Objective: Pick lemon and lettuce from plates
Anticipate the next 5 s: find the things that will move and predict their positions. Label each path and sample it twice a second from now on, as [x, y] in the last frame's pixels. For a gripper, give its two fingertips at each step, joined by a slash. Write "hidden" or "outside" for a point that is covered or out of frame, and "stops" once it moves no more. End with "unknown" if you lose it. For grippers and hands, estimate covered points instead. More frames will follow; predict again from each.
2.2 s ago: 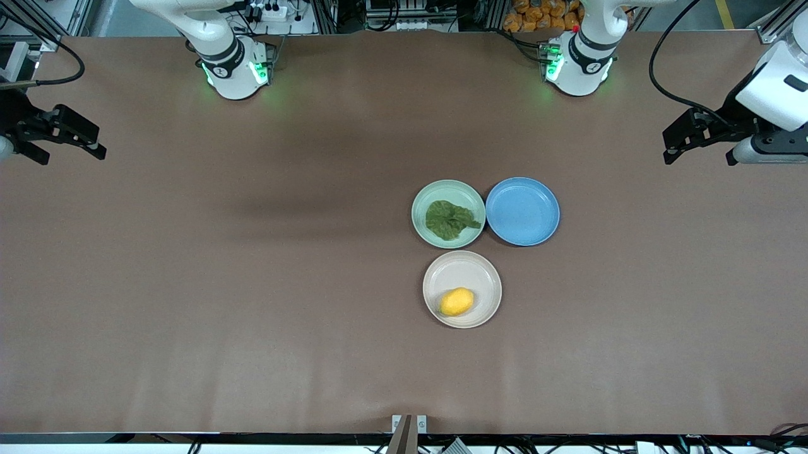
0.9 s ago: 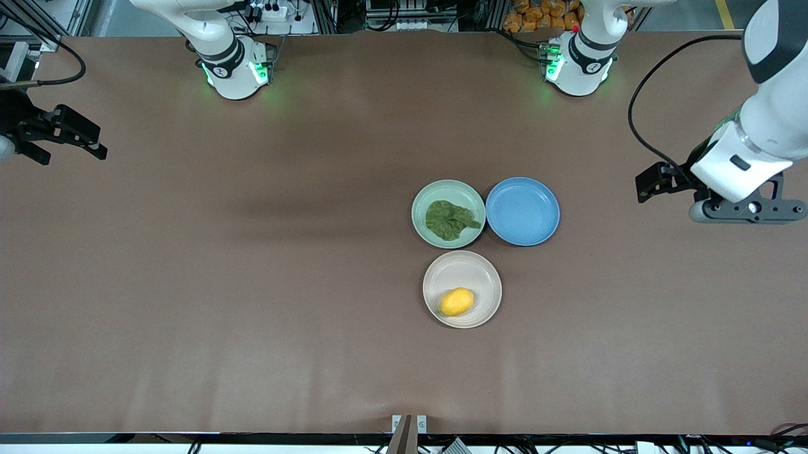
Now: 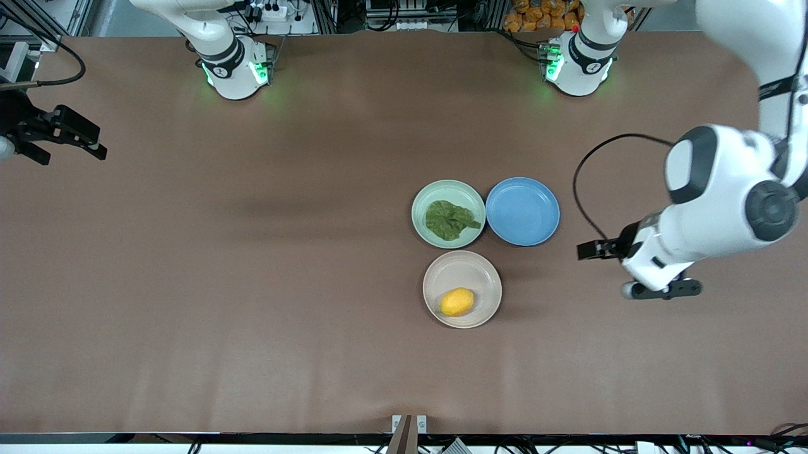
robot's left gripper: [578, 257]/[618, 254] [538, 283]/[573, 272] [484, 286]/[518, 278] [461, 300]/[495, 294] [453, 301]/[487, 299] [452, 300]/[488, 302] [441, 296]/[477, 300] [435, 299]/[470, 304] [441, 304]/[476, 309] [442, 303]/[476, 307] [443, 305]/[469, 306]
robot's right gripper: [51, 161]/[103, 157] [56, 164]/[107, 159] [75, 172]/[125, 166] [96, 170]/[146, 162] [140, 159]/[189, 157] [173, 151]/[221, 153] [206, 148]/[254, 154] [212, 151]/[259, 157] stops

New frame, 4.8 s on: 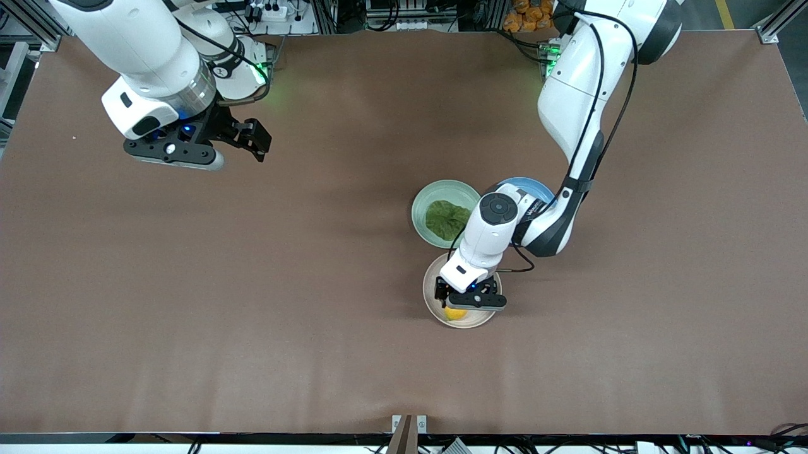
yellow lemon: [457, 306] [464, 310] [496, 302] [536, 274] [576, 245] [602, 225] [611, 213] [630, 240] [649, 267] [650, 277] [643, 280]
green lettuce leaf: [449, 219] [449, 219] [449, 219] [449, 219] [449, 219] [449, 219] [449, 219] [447, 221] [445, 223] [399, 236] [335, 254]
robot's left gripper: [444, 305]/[470, 307] [449, 310]/[476, 310] [479, 305]/[507, 301] [516, 283]/[546, 275] [571, 257]/[598, 243] [587, 222]/[613, 207] [598, 221]/[622, 206] [606, 254]/[627, 238] [644, 282]/[663, 265] [638, 289]/[661, 270] [637, 291]/[662, 271]
robot's right gripper: [211, 152]/[259, 158] [212, 152]/[260, 158] [240, 150]/[288, 154] [326, 151]/[369, 159] [410, 154]/[446, 163] [438, 185]/[468, 195] [441, 204]/[471, 213] [446, 208]/[467, 213] [455, 215]/[456, 215] [449, 234]/[449, 234] [386, 248]/[387, 249]

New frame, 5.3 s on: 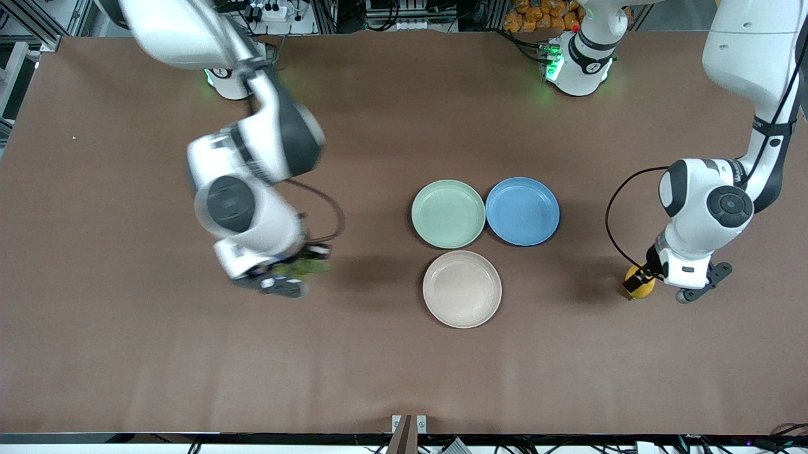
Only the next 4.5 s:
green lettuce leaf: [300, 264] [220, 268] [196, 287] [184, 296] stops
robot's left gripper: [630, 288]/[655, 269] [617, 261]/[644, 243] [600, 237]/[629, 221] [606, 235]/[640, 221] [627, 211]/[670, 201] [670, 181]/[722, 176] [685, 148]/[741, 149] [691, 141]/[749, 143] stops
robot's right gripper: [305, 254]/[305, 254] [220, 256]/[220, 256] [195, 275]/[196, 275] [171, 284]/[184, 284] [141, 290]/[180, 288] [67, 265]/[119, 257] [31, 222]/[87, 214] [19, 196]/[75, 193] [31, 191]/[84, 193] [27, 180]/[79, 182]

